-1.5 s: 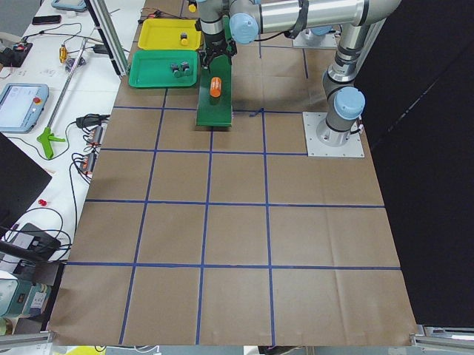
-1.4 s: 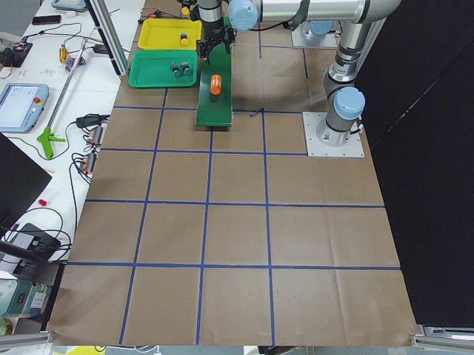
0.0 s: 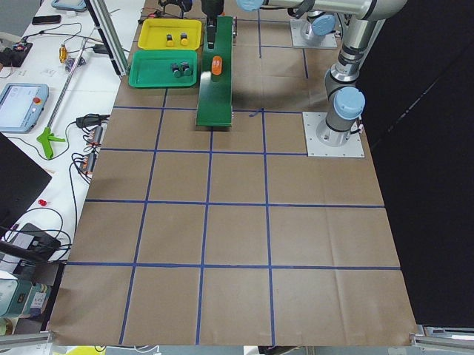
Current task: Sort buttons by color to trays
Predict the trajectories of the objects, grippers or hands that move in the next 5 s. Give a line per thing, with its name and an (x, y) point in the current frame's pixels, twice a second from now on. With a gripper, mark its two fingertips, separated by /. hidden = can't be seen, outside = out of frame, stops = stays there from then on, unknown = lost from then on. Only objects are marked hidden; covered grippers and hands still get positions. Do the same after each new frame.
orange cylinder: (217, 65) (217, 59) (218, 53) (218, 47) (218, 41) (218, 35) hidden hidden hidden hidden hidden
robot's right gripper: (183, 20)/(167, 16) (201, 0)/outside outside outside outside outside outside stops

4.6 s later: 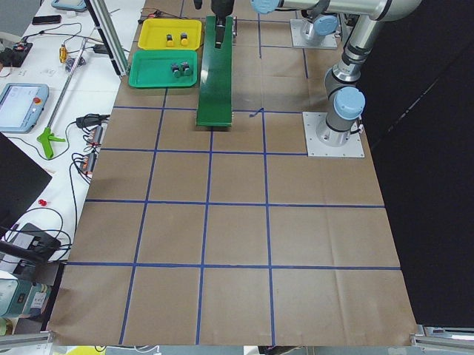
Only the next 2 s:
orange cylinder: hidden hidden (239, 17) (245, 19) (251, 21)

